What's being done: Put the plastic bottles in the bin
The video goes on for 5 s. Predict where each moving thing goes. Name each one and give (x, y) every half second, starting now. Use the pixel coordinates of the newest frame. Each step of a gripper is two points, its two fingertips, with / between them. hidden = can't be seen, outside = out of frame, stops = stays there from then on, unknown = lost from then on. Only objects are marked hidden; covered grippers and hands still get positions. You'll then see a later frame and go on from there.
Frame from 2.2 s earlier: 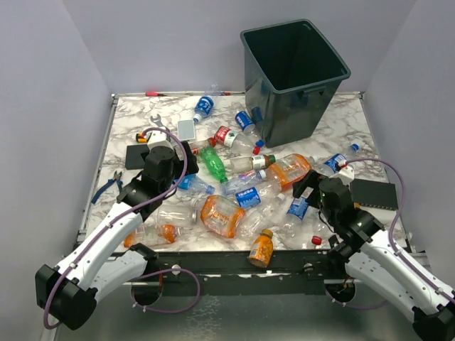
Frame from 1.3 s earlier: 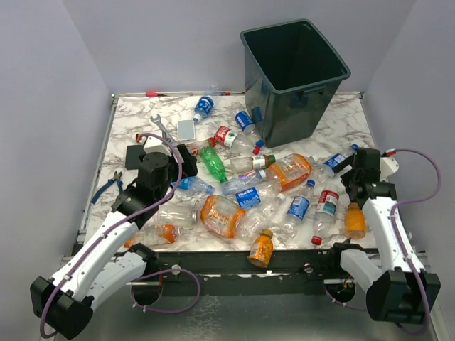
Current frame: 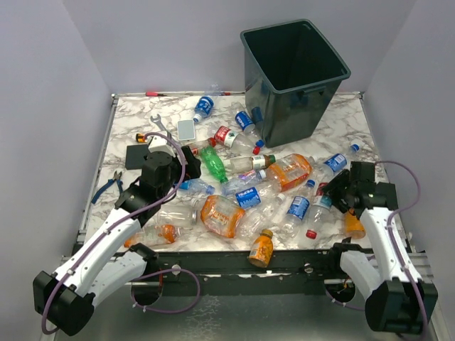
red-label water bottle: (321, 206) (297, 165) (273, 163) (250, 162) (245, 165) (239, 168) (229, 162) (226, 152) (228, 143) (299, 94) (347, 44)
robot's left gripper: (174, 164)/(199, 160) (200, 148)/(218, 149) (237, 160)/(244, 172) (234, 163)/(239, 179) (244, 163)/(249, 178) (244, 162)/(247, 169) (234, 157)/(236, 165) (233, 145)/(236, 149) (231, 141)/(235, 146) (178, 138)/(196, 140) (179, 158)/(204, 160)
robot's right gripper: (322, 189)/(332, 200) (295, 154)/(300, 155) (256, 161)/(255, 154) (252, 154)/(249, 150) (240, 159)/(237, 157) (238, 159)/(234, 153) (263, 180)/(269, 165) (243, 193)/(250, 181) (236, 194)/(238, 190) (275, 158)/(281, 154) (299, 95)/(309, 96)

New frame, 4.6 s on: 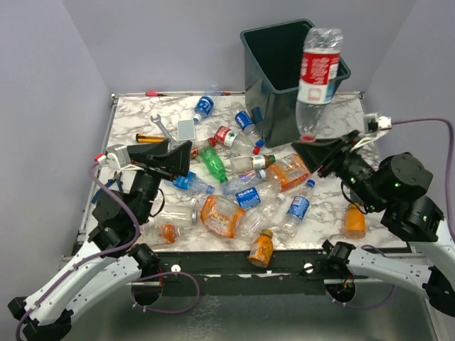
red-label water bottle: (318, 82) (354, 35) (339, 14) hidden (288, 88) hidden hidden hidden hidden hidden hidden
blue-label Pepsi bottle: (297, 210) (297, 210) (297, 210) (297, 210) (297, 210) (297, 210) (297, 210) (298, 209) (294, 201) (280, 181) (265, 167)
robot's left gripper: (169, 140)/(191, 141) (179, 159)/(204, 161) (173, 156)/(200, 161) (174, 157)/(201, 164) (179, 158)/(205, 165) (184, 162)/(211, 167) (182, 163)/(209, 167) (185, 163)/(211, 168) (186, 163)/(212, 169) (215, 159)/(232, 173) (241, 165)/(246, 182)
robot's right gripper: (293, 141)/(299, 138) (315, 77)/(325, 79) (310, 57)/(318, 59) (286, 55)/(302, 59) (283, 53)/(305, 58) (283, 159)/(298, 162) (299, 193)/(313, 208) (295, 201)/(309, 216) (295, 198)/(303, 206) (275, 184)/(276, 180) (254, 172)/(252, 166)

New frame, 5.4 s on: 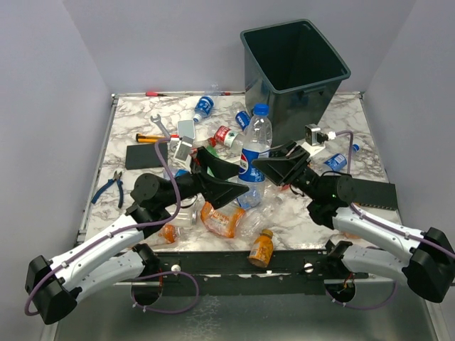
blue-label Pepsi bottle: (254, 158) (246, 157) (241, 161) (229, 169) (222, 174) (237, 162) (268, 137) (299, 113) (319, 64) (316, 58) (321, 65)
robot's left gripper: (244, 167)/(248, 185) (251, 176)/(253, 188) (244, 179)/(247, 190) (227, 183)/(234, 195) (218, 181)/(226, 192) (219, 182)/(227, 192) (216, 179)/(231, 197) (189, 162)/(212, 178) (200, 166)/(223, 182) stops
robot's right gripper: (251, 160)/(248, 154) (245, 160)/(240, 154) (257, 161)/(256, 147) (258, 135)/(274, 126) (237, 136)/(253, 131) (230, 138)/(239, 135) (231, 141)/(237, 139) (292, 105)/(299, 102) (350, 34)/(361, 36) (348, 18)/(359, 23) (329, 51)/(337, 55)

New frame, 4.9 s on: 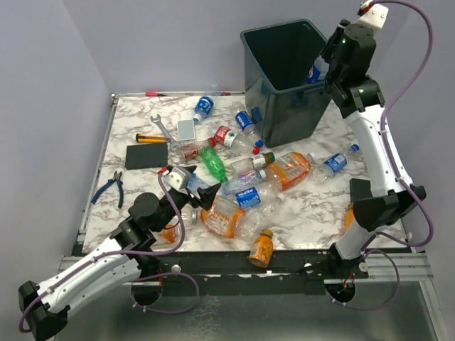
blue-label Pepsi bottle: (333, 165) (333, 165) (333, 165) (333, 165) (333, 165) (333, 166) (332, 166) (325, 165) (315, 170) (304, 148) (250, 155)
robot's left gripper: (197, 166)/(220, 182) (198, 167)/(221, 183) (200, 168)/(223, 182) (199, 164)/(223, 175) (197, 165)/(220, 176) (198, 166)/(221, 178) (200, 167)/(222, 180) (200, 167)/(222, 179) (219, 173)/(236, 187) (218, 168)/(232, 184) (212, 166)/(226, 182)
robot's right gripper: (333, 39)/(342, 42) (316, 59)/(334, 66) (320, 97)/(336, 100) (295, 186)/(309, 197) (331, 165)/(342, 185) (339, 150)/(349, 169) (333, 158)/(339, 169) (336, 148)/(342, 156) (309, 169)/(313, 167) (297, 147)/(301, 144) (241, 159)/(245, 154)

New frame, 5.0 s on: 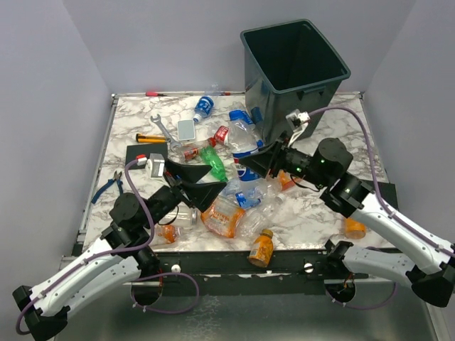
blue-label Pepsi bottle: (246, 156) (234, 162) (234, 157) (223, 160) (223, 165) (219, 165) (220, 162) (261, 111) (310, 40) (272, 45) hidden
robot's left gripper: (212, 166)/(226, 182) (226, 171)/(238, 189) (239, 180)/(243, 191) (227, 178)/(234, 192) (216, 177)/(227, 191) (213, 176)/(224, 190) (211, 176)/(223, 190) (190, 167)/(213, 182) (177, 164)/(204, 168) stops
robot's right gripper: (239, 159)/(244, 155) (229, 162)/(231, 158) (231, 159)/(230, 154) (242, 165)/(246, 148) (238, 133)/(259, 121) (228, 132)/(244, 126) (224, 129)/(230, 127) (286, 76)/(295, 75) (326, 9)/(336, 13) (276, 20)/(284, 22) (254, 28)/(275, 32)

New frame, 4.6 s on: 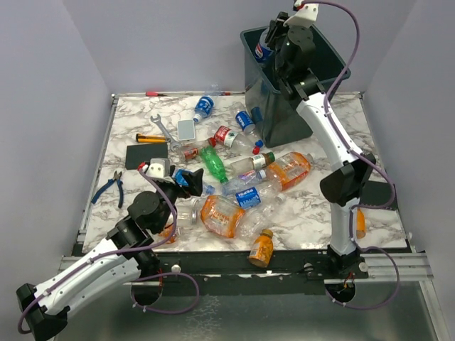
clear unlabelled bottle: (259, 217) (259, 217) (259, 217) (259, 217) (259, 217) hidden hidden hidden hidden (238, 172) (228, 177)
robot's left gripper: (175, 165)/(202, 168) (177, 166)/(203, 169) (177, 167)/(203, 170) (203, 172)/(225, 183) (247, 206)/(264, 228) (256, 209)/(269, 226) (255, 210)/(265, 223) (253, 210)/(266, 227) (258, 204)/(269, 217) (224, 182)/(237, 195) (210, 187)/(222, 200)
robot's right gripper: (272, 22)/(281, 23) (254, 28)/(275, 32) (263, 78)/(283, 73) (275, 188)/(289, 190) (297, 192)/(310, 202) (301, 194)/(314, 204) (300, 195)/(312, 206) (297, 191)/(311, 202) (300, 184)/(315, 194) (280, 169)/(293, 165) (236, 165)/(246, 154)

